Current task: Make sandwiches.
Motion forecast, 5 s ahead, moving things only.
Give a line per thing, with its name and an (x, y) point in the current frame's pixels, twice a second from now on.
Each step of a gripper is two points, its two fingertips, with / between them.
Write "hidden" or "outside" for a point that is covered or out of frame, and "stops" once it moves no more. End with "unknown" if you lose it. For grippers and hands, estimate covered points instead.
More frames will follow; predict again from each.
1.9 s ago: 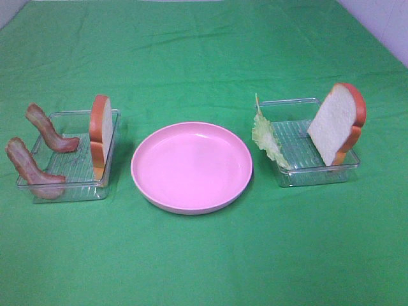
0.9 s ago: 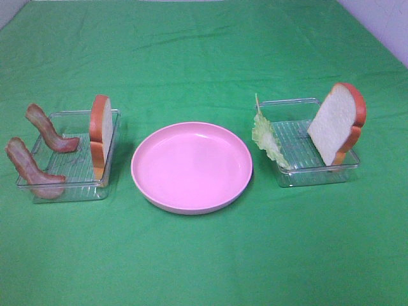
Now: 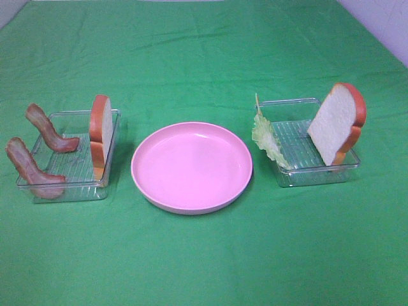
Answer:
left gripper: outside outside outside outside outside outside (6, 112)/(32, 109) (52, 116)/(108, 116) (66, 127)/(119, 128) (79, 134)/(120, 136) (88, 133)/(105, 135)

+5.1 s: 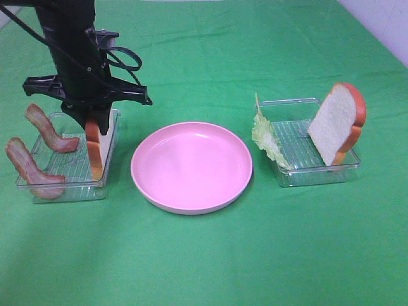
white bread slice: (99, 138) (84, 89) (115, 85) (183, 127) (210, 149) (210, 151) (202, 159) (196, 167) stops
left gripper: (87, 133)/(105, 135) (60, 76)/(83, 82) (80, 71)/(105, 75) (152, 117)/(173, 116) (181, 140)/(201, 138) (181, 142)/(203, 140) (166, 154)/(205, 141) (150, 143)/(187, 141) (99, 92)/(141, 99) outside outside

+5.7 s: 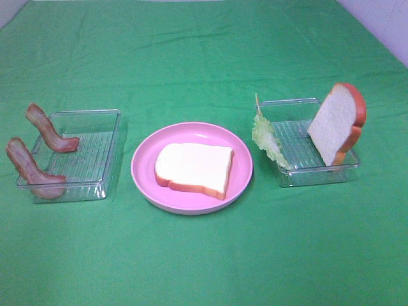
right gripper: outside outside outside (392, 69)/(404, 67) (294, 82)/(343, 74) (246, 126)/(290, 113) (242, 147)/(280, 134) (247, 149)/(277, 137) (252, 152)/(276, 141) (260, 152)/(276, 144) (268, 144)/(278, 139)

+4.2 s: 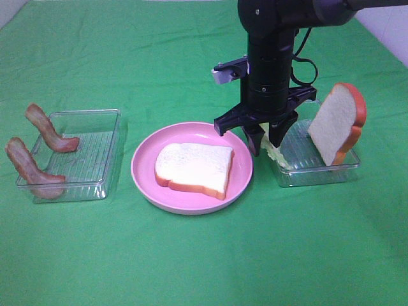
green lettuce leaf: (270, 139) (273, 139) (277, 138) (281, 110) (277, 66) (222, 92) (180, 134) (176, 150) (179, 159) (189, 162) (195, 165)
right gripper: (256, 156)/(275, 147) (263, 149)/(277, 142) (271, 141)/(278, 137) (282, 109)/(287, 105) (282, 65)/(287, 62) (226, 89)/(233, 85) (182, 128)/(190, 125) (177, 142)/(184, 140) (173, 146)/(192, 145) (170, 139)/(213, 142) (178, 108)/(223, 106)

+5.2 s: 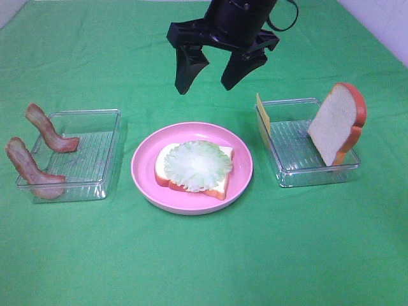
left gripper: outside outside outside outside outside outside outside (0, 141)/(12, 137) (0, 146)/(18, 143) (0, 151)/(23, 150) (2, 155)/(25, 154)

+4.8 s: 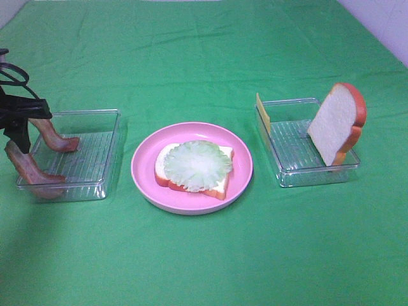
bacon strip: (33, 171) (33, 171) (33, 171) (73, 126) (126, 71) (200, 76) (200, 106) (201, 137) (200, 156) (197, 158) (196, 159)
left gripper: (0, 154)/(27, 154) (4, 155)/(22, 155) (8, 155)/(17, 156) (56, 112)/(62, 111) (109, 59)/(115, 55) (186, 65)/(192, 60) (185, 96)/(191, 90) (183, 127)/(190, 121) (151, 132)/(166, 123) (73, 100)/(109, 83) (16, 93)/(52, 79)

